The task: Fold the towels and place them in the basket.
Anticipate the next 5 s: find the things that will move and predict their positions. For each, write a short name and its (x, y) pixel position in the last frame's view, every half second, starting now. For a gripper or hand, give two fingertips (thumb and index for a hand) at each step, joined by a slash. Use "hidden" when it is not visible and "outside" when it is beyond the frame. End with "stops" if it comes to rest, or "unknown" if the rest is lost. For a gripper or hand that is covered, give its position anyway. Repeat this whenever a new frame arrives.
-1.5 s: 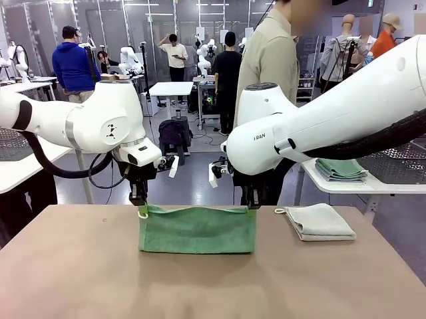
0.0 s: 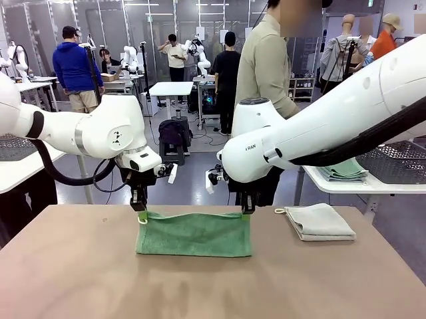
hand on the left: outside outside (347, 157)/(353, 161) (352, 164)/(359, 170) (352, 167)/(358, 175) (347, 166)/(352, 175) (342, 166)/(345, 175) (337, 165)/(337, 175) (340, 168)/(340, 178) (344, 171)/(343, 181) (346, 172)/(343, 183)
robot's left gripper: (144, 218)/(144, 216) (147, 218)/(148, 217) (148, 219)/(149, 218) (147, 219)/(149, 211) (147, 214)/(150, 203) (124, 196)/(129, 185) (102, 198)/(108, 186) (99, 195)/(105, 184) (95, 200)/(104, 188) stops
robot's right gripper: (245, 217)/(246, 219) (244, 219)/(244, 220) (243, 220)/(243, 222) (242, 213)/(243, 223) (240, 203)/(241, 219) (243, 191)/(236, 206) (252, 195)/(231, 199) (254, 209)/(231, 207) (254, 210)/(231, 207) (255, 222)/(231, 216) (254, 229)/(231, 224)

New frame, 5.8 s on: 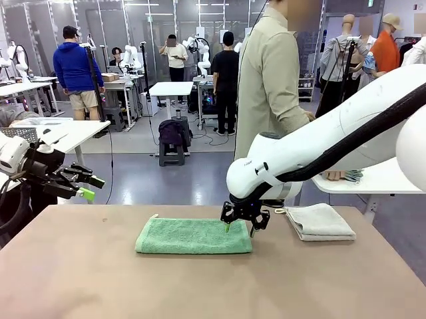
green towel: (194, 236) (194, 236) (194, 236) (194, 236) (199, 236) (209, 235) (208, 235) (199, 235) (192, 236) (189, 236) (188, 237)
hand on the left: (343, 171)/(339, 180) outside outside outside (353, 104)/(363, 105) outside outside outside outside outside outside
robot's right gripper: (251, 236)/(228, 231) (251, 237)/(230, 232) (244, 238)/(235, 236) (240, 237)/(240, 237) (244, 235)/(243, 235) (258, 229)/(257, 229) (249, 209)/(248, 209) (218, 203)/(217, 203) (189, 216)/(188, 216) (178, 220)/(177, 219) (179, 221)/(165, 219)

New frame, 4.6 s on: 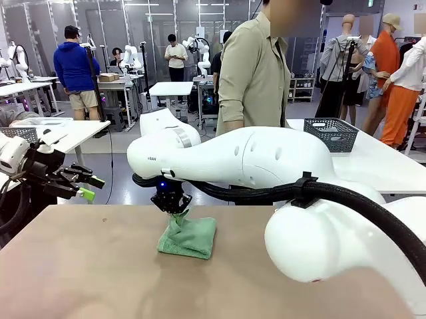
hand on the left: outside outside outside (216, 170)/(213, 176) (190, 168)/(189, 174) (165, 165)/(164, 172) (178, 168)/(176, 175) (192, 171)/(190, 177) (199, 172)/(197, 179) (195, 172)/(193, 179) (191, 172)/(189, 179)
hand on the right: outside outside outside (282, 150)/(281, 154) outside outside outside outside (276, 181)/(278, 187) outside outside
robot's right gripper: (178, 221)/(174, 220) (179, 220)/(163, 217) (178, 207)/(158, 202) (208, 194)/(185, 189) (245, 224)/(219, 219) (245, 227)/(219, 221) (245, 227)/(219, 221) (245, 227)/(219, 221) (243, 230)/(217, 223) (231, 234)/(208, 225) (224, 237)/(203, 228)

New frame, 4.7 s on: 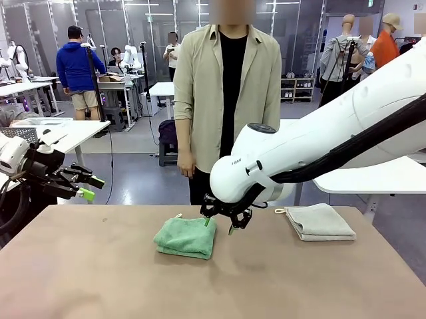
green towel: (186, 237) (186, 237) (186, 237) (186, 237) (186, 237) (186, 237) (191, 235) (202, 233) (247, 219) (283, 211) (297, 207)
hand on the left: (194, 172)/(192, 179) (189, 173)/(187, 179) (185, 173)/(183, 180) (182, 173)/(180, 180) (182, 173)/(180, 180) (181, 173)/(180, 180) (182, 173)/(180, 180) (183, 173)/(180, 180) (184, 173)/(182, 180) (186, 174)/(184, 181) (192, 174)/(190, 181)
hand on the right: outside outside outside outside outside outside outside outside (248, 177)/(252, 183) (251, 177)/(253, 183) (257, 179)/(259, 185)
robot's right gripper: (229, 233)/(207, 224) (221, 239)/(200, 230) (219, 240)/(199, 230) (214, 238)/(200, 232) (206, 235)/(205, 234) (207, 235)/(205, 234) (207, 235)/(205, 234) (217, 228)/(215, 228) (256, 203)/(254, 203) (289, 191)/(287, 191) (306, 185)/(304, 185)

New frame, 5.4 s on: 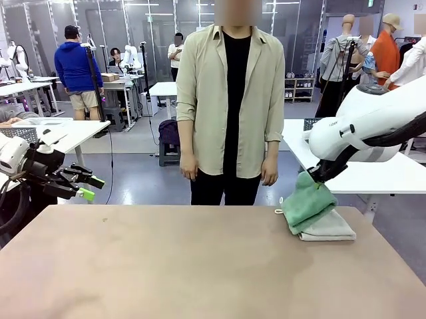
green towel: (308, 203) (315, 210) (319, 215) (319, 217) (319, 217) (319, 217) (319, 217) (319, 217) (312, 210) (307, 158) (324, 115)
beige towel: (319, 223) (319, 223) (319, 223) (319, 223) (319, 223) (319, 223) (319, 223) (319, 223) (312, 218) (311, 163) (325, 120)
hand on the left: (196, 174)/(194, 181) (205, 175)/(203, 182) (206, 176)/(204, 182) (201, 181)/(199, 188) (191, 189)/(189, 196) (189, 197)/(186, 204) (206, 200)/(203, 206) (225, 194)/(222, 202) (213, 188)/(210, 194) (207, 201)/(203, 208) (243, 194)/(237, 200)
hand on the right: (262, 179)/(264, 185) (273, 179)/(274, 185) (275, 179)/(277, 185) (271, 178)/(272, 184) (260, 178)/(262, 185) (260, 181)/(262, 187) (277, 186)/(278, 192) (316, 189)/(320, 196) (320, 195)/(331, 199) (311, 144)/(315, 147) (322, 103)/(317, 110)
robot's left gripper: (94, 197)/(103, 186) (94, 197)/(103, 186) (94, 197)/(103, 186) (94, 198)/(103, 186) (94, 197)/(103, 186) (94, 197)/(103, 186) (94, 197)/(103, 186) (94, 197)/(103, 186) (94, 197)/(103, 186) (87, 188)/(96, 177) (35, 147)/(47, 137)
robot's right gripper: (320, 187)/(318, 188) (332, 200)/(330, 200) (343, 202)/(330, 204) (353, 188)/(335, 192) (402, 160)/(371, 161) outside/(393, 139) outside/(391, 142) outside/(392, 140) outside/(392, 140) outside/(396, 127) outside/(424, 72)

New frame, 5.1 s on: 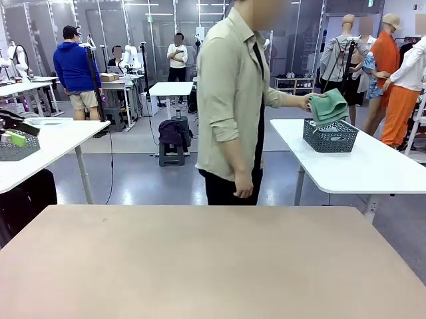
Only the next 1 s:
green towel: (328, 108) (334, 130) (334, 130)
hand on the left: (252, 191)/(246, 197) (278, 171)/(271, 176) (278, 175)/(270, 181)
hand on the right: (326, 96)/(318, 104) (325, 125)/(325, 128) (322, 116)/(328, 110)

